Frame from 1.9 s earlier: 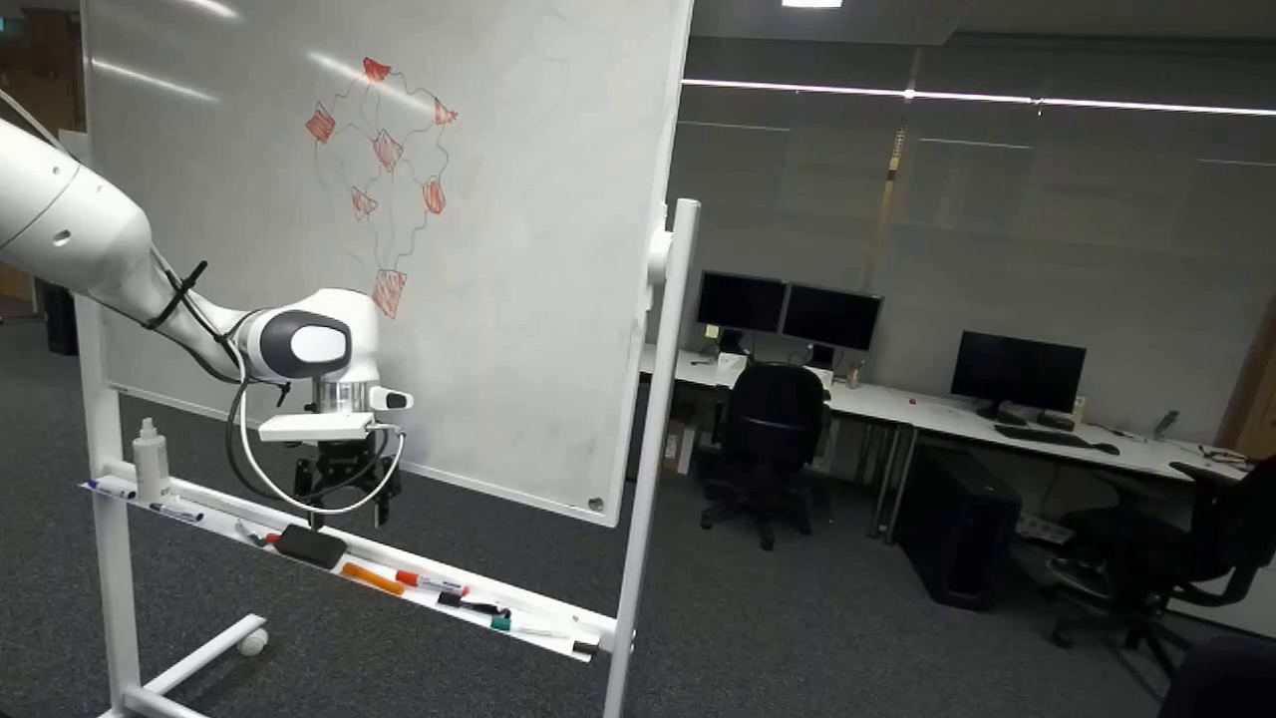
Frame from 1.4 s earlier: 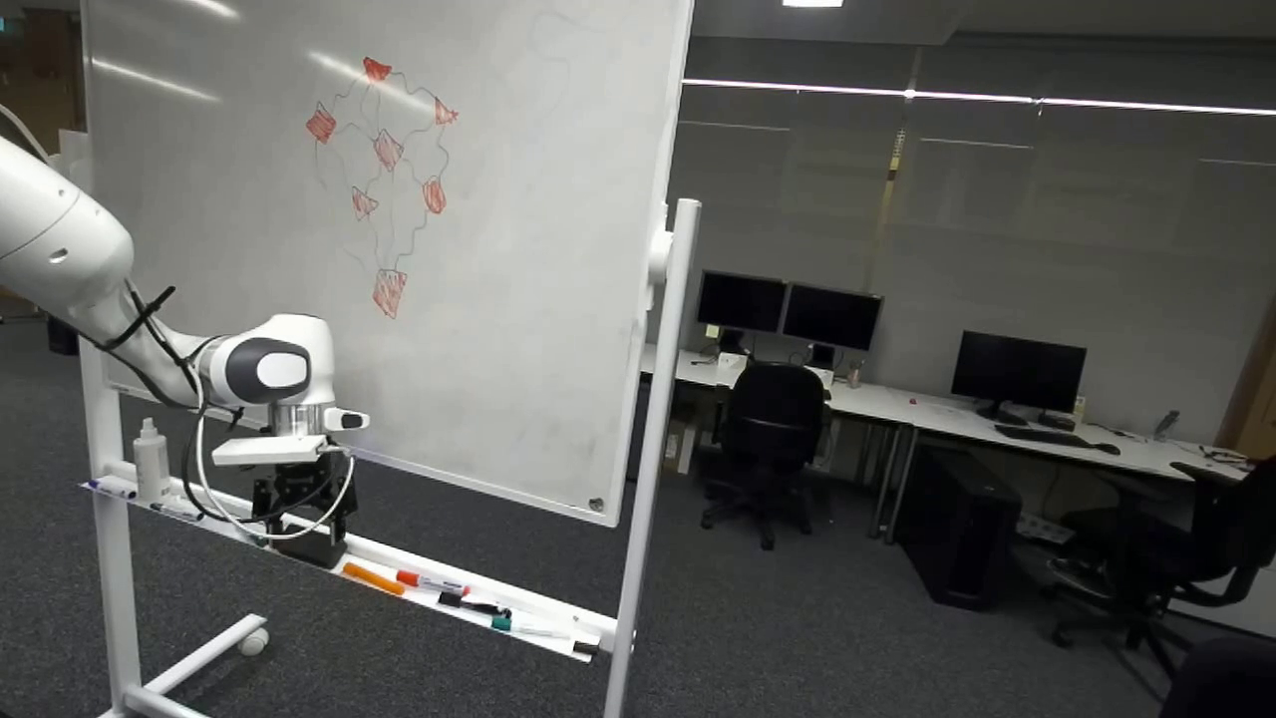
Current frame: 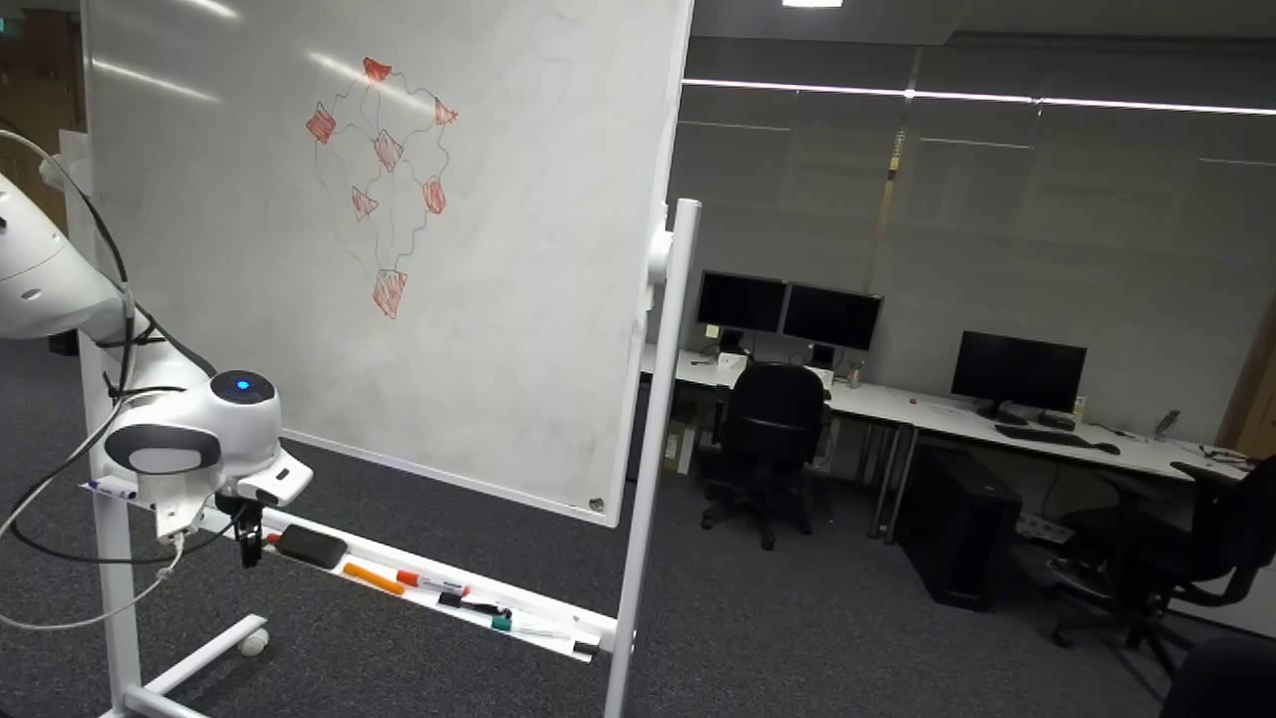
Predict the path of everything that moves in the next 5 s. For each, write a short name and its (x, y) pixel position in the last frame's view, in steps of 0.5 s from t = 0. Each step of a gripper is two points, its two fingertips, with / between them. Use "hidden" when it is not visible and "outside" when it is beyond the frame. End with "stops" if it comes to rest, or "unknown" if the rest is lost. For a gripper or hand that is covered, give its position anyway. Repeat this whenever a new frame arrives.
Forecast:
gripper: (247, 561)/(238, 520) (246, 582)/(250, 538) (243, 587)/(246, 543) (242, 571)/(254, 525) (260, 547)/(287, 503) (275, 550)/(307, 510) (271, 572)/(304, 532) (276, 569)/(309, 530) (280, 562)/(312, 523) stops

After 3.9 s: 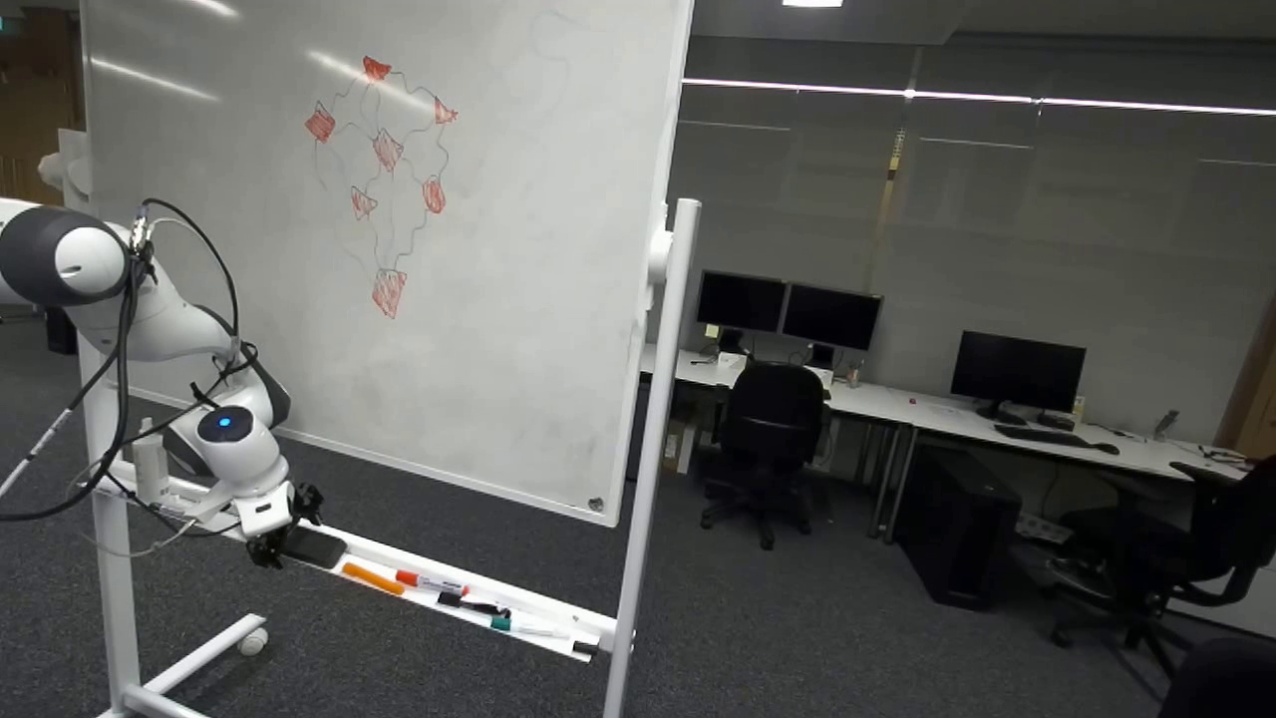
black whiteboard eraser: (311, 546) (310, 546) (310, 546) (309, 546) (304, 548) (283, 562) (255, 583) (236, 598) (238, 598) (250, 593) (265, 589)
gripper: (279, 563)/(311, 523) (283, 559)/(315, 520) (286, 563)/(314, 528) (292, 559)/(311, 536) (291, 557)/(309, 534) (271, 567)/(290, 544) (235, 601)/(254, 574) (210, 621)/(221, 594) (223, 615)/(228, 590) (224, 615)/(229, 590) (265, 601)/(264, 578)

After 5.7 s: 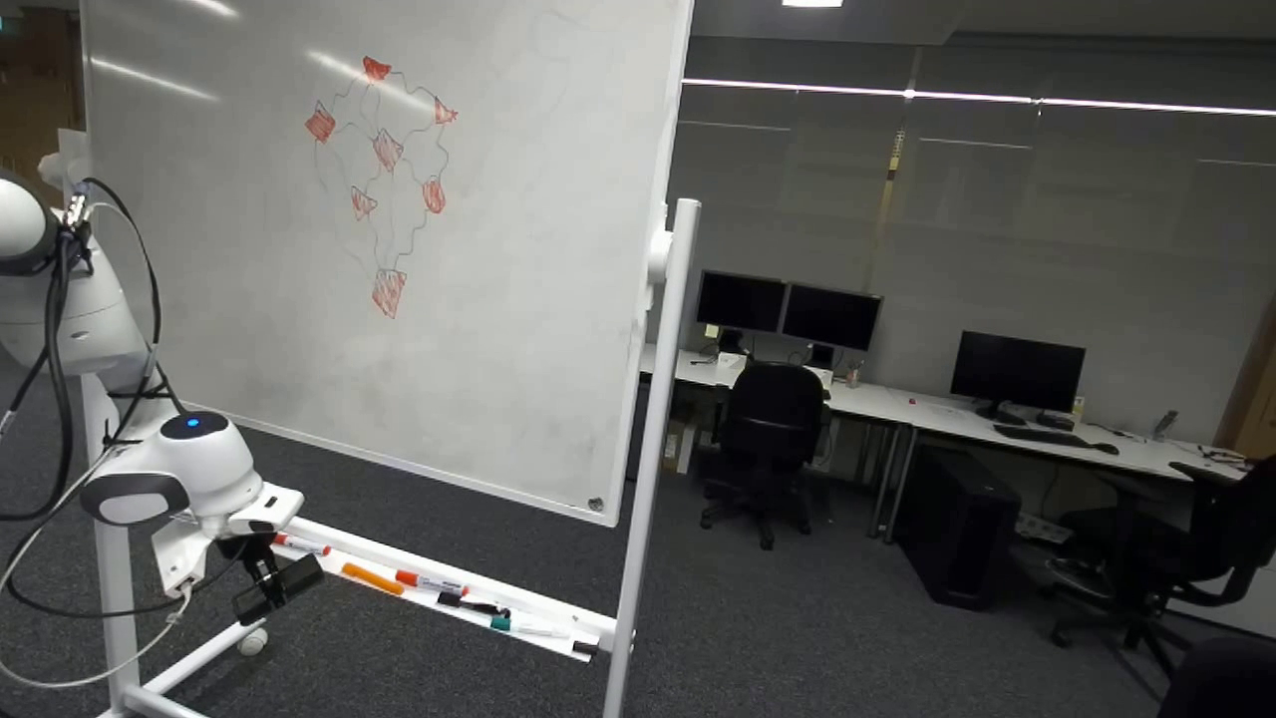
black whiteboard eraser: (279, 588) (275, 601) (275, 602) (283, 603) (297, 605) (323, 613) (345, 632) (361, 639) (371, 630) (375, 619) (381, 578)
gripper: (278, 601)/(268, 582) (279, 611)/(261, 599) (279, 611)/(260, 600) (288, 611)/(270, 600) (300, 613)/(283, 601) (331, 620)/(318, 604) (347, 647)/(334, 628) (366, 657)/(351, 637) (381, 635)/(367, 613) (381, 630)/(367, 608) (386, 623)/(371, 602)

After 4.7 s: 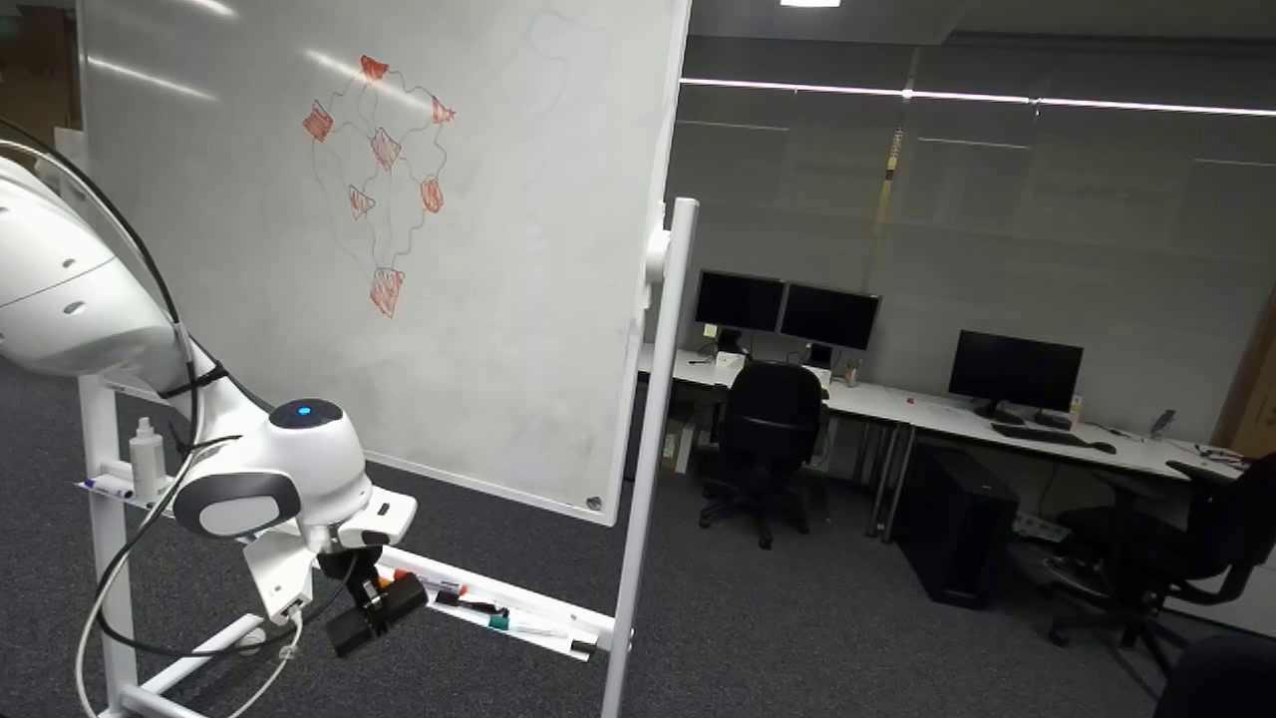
black whiteboard eraser: (377, 614) (385, 546) (394, 478) (394, 404) (354, 327) (334, 301) stops
gripper: (380, 631)/(366, 609) (405, 593)/(388, 575) (430, 506)/(411, 495) (408, 414)/(387, 408) (370, 332)/(347, 329) (347, 308)/(323, 304) stops

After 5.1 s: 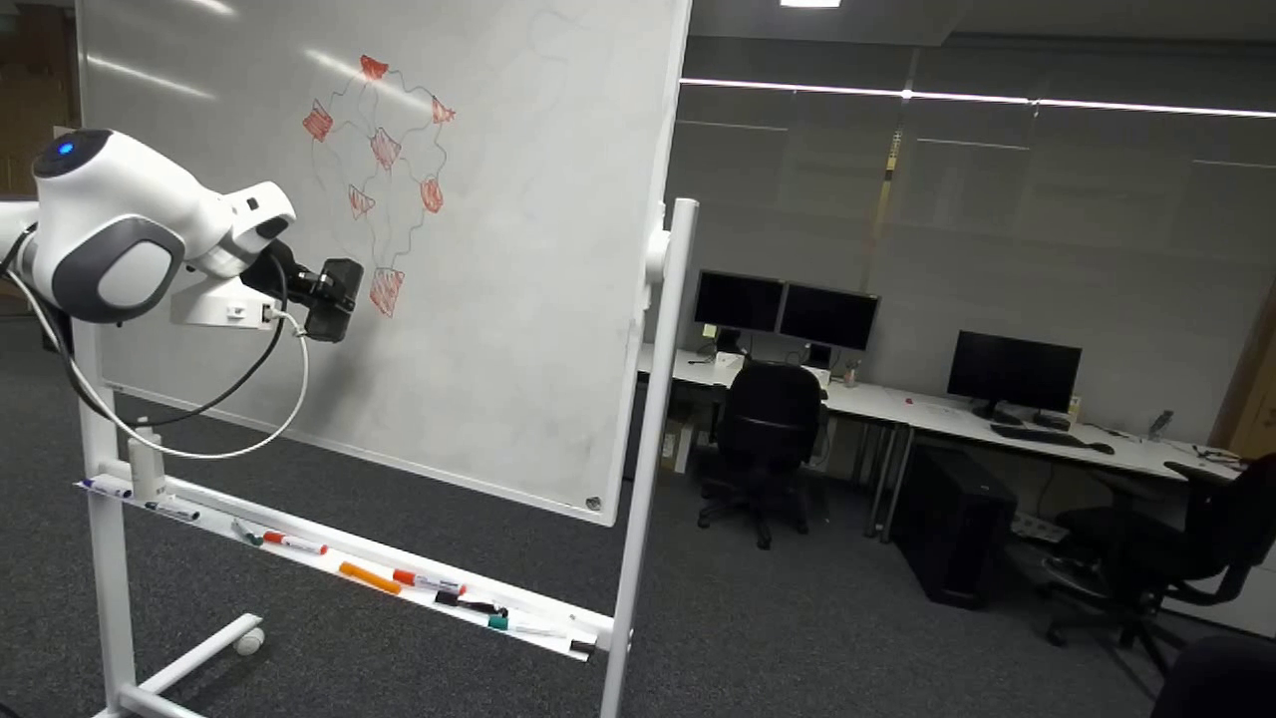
black whiteboard eraser: (333, 301) (352, 294) (357, 293) (362, 293) (364, 292) (371, 288) (386, 290) (402, 285) (397, 287) (376, 293) (358, 300)
gripper: (352, 307)/(325, 306) (370, 299)/(344, 299) (372, 306)/(346, 305) (379, 304)/(353, 304) (381, 296)/(355, 296) (384, 291)/(359, 291) (400, 295)/(376, 295) (420, 291)/(396, 291) (415, 292)/(391, 292) (397, 292)/(373, 294) (370, 306)/(345, 309)

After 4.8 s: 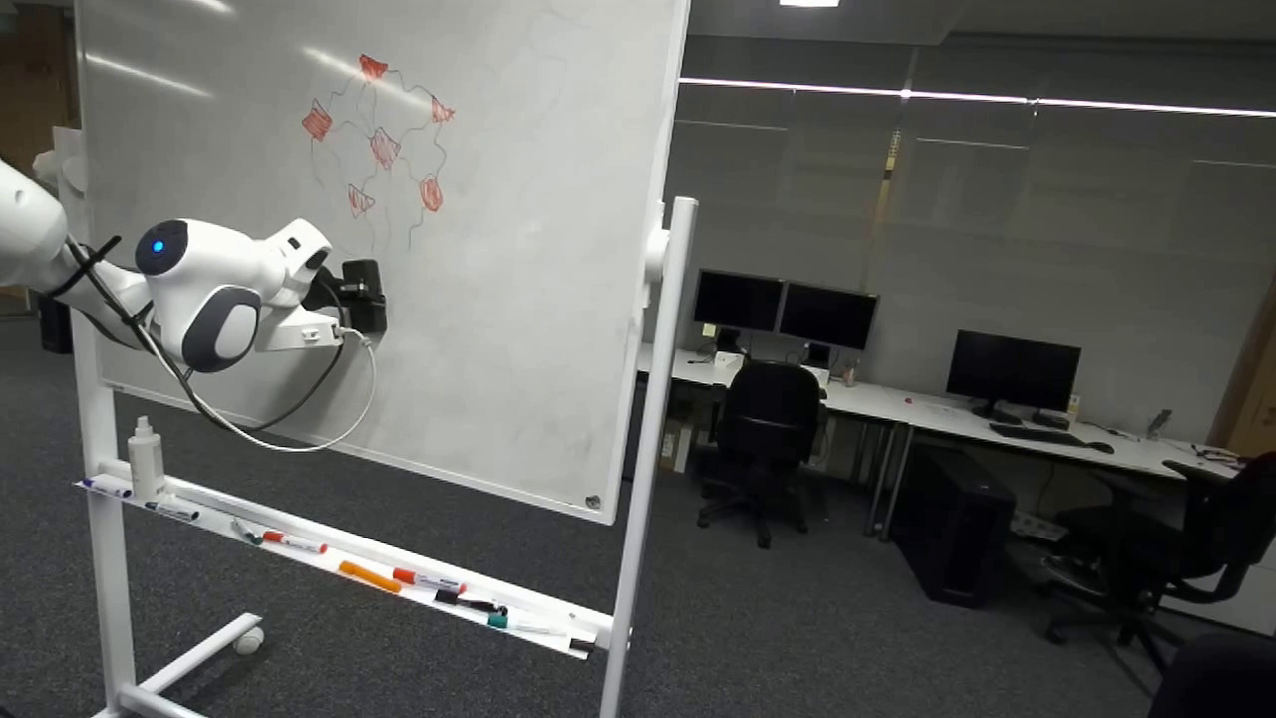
black whiteboard eraser: (363, 297) (351, 305) (358, 286) (375, 254) (407, 209) (439, 167) (437, 165) (419, 164) (390, 166) (386, 168) (399, 174)
gripper: (382, 299)/(357, 302) (364, 310)/(338, 313) (368, 299)/(343, 303) (390, 259)/(365, 262) (428, 208)/(404, 211) (459, 171)/(435, 174) (458, 172)/(434, 174) (438, 169)/(414, 171) (406, 171)/(381, 174) stops

